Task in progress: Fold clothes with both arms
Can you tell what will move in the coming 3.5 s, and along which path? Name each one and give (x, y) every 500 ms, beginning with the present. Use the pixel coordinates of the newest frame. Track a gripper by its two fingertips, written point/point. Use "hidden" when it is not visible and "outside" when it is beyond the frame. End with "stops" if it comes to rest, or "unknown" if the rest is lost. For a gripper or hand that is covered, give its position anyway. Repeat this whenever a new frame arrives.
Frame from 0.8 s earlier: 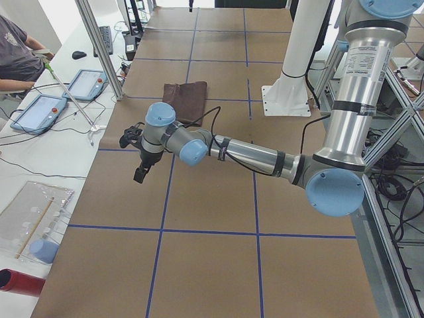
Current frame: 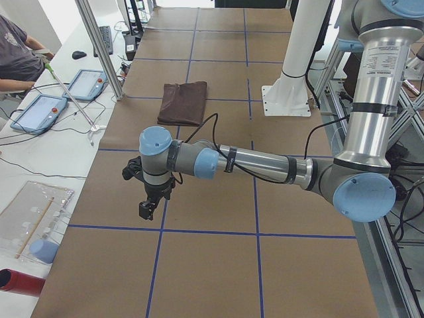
robot's left gripper: (150, 218)/(166, 199) (152, 219)/(168, 201) (157, 223)/(172, 204) (168, 229)/(181, 209) (174, 234)/(185, 212) (177, 231)/(184, 209) stops

